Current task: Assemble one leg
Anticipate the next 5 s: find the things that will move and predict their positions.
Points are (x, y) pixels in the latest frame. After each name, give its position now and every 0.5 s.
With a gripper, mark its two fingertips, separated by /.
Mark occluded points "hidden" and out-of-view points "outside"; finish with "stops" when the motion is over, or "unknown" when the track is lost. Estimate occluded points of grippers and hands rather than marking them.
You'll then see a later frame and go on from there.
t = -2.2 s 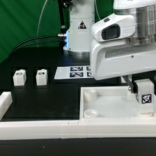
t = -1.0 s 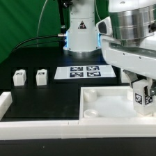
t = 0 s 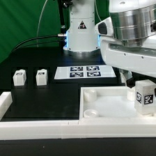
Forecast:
gripper: (133, 88)/outside (133, 90)/outside (133, 94)/outside (138, 93)/outside (141, 92)/(155, 90) (139, 91)/(154, 92) (139, 90)/(151, 94) (141, 89)/(147, 95) (140, 87)/(151, 98) (134, 89)/outside (129, 91)/outside

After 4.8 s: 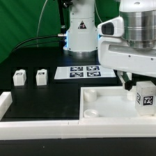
gripper: (131, 90)/outside (128, 94)/outside (129, 95)/outside (138, 94)/(152, 92) (138, 93)/(153, 93) (139, 91)/(152, 95) (141, 90)/(147, 96) (144, 90)/(147, 96) (140, 87)/(153, 100) (132, 89)/outside (129, 92)/outside

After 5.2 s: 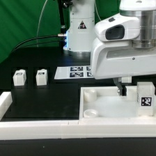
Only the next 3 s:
white square tabletop: (118, 103) (118, 103) (117, 103) (117, 103) (119, 103) (119, 101) (118, 100)
gripper: (127, 94)/outside (131, 94)/(152, 92) (135, 94)/(149, 93) (136, 93)/(151, 94) (141, 91)/(151, 96) (145, 90)/(148, 96) (146, 90)/(146, 96)

